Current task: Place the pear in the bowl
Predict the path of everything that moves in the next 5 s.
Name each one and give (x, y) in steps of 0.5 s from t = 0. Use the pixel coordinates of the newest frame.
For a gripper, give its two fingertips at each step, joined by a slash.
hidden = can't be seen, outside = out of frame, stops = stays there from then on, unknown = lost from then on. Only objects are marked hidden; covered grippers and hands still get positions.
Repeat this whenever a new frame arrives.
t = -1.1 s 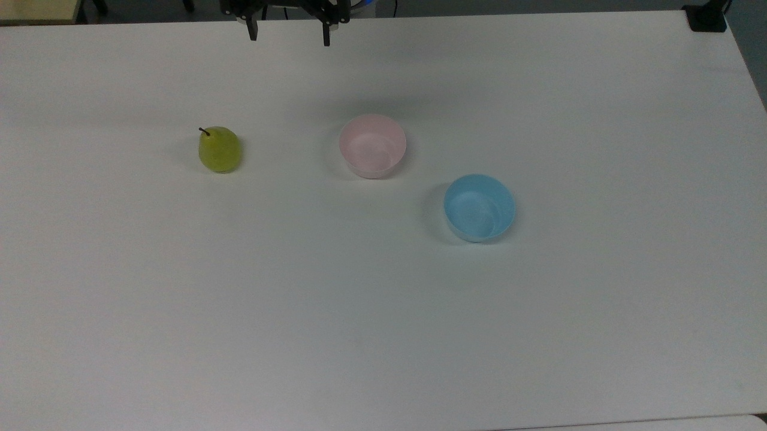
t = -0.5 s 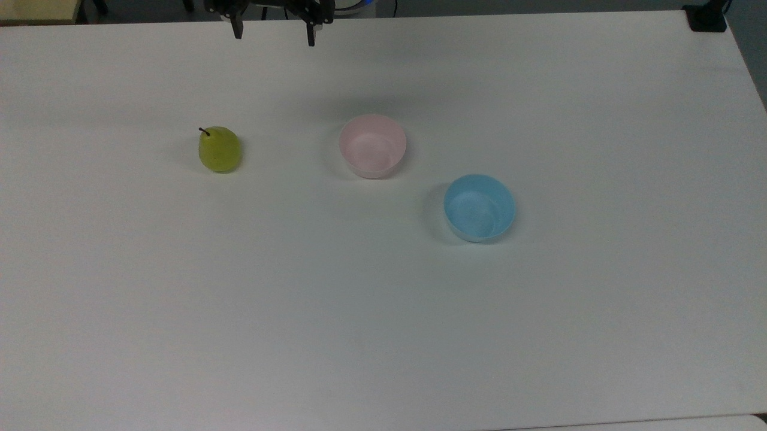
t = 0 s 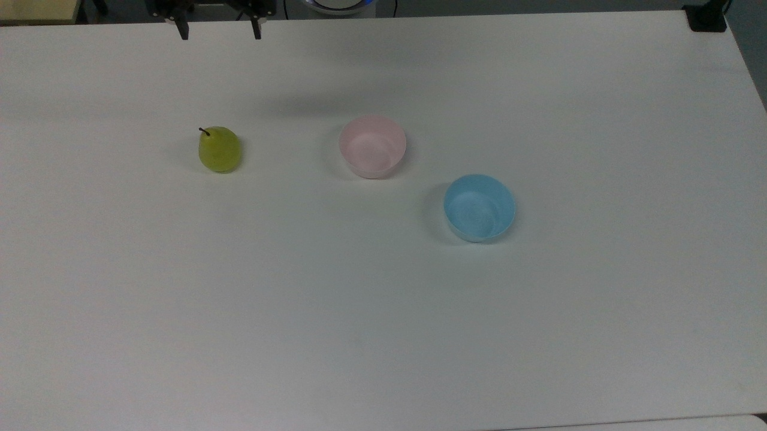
green pear: (219, 150) (219, 150) (219, 150) (221, 149) (222, 145) (223, 138) (261, 127) (331, 127) (365, 138) (368, 147) (369, 148)
black two-finger gripper: (186, 40)/(258, 38) (184, 89)/(247, 86) (193, 131)/(252, 126) (201, 145)/(248, 139) (204, 144)/(237, 138) (206, 137)/(238, 131) (243, 125)/(278, 120) (315, 125)/(350, 121) (349, 134)/(383, 131) (353, 144)/(390, 140) (351, 138)/(403, 132)

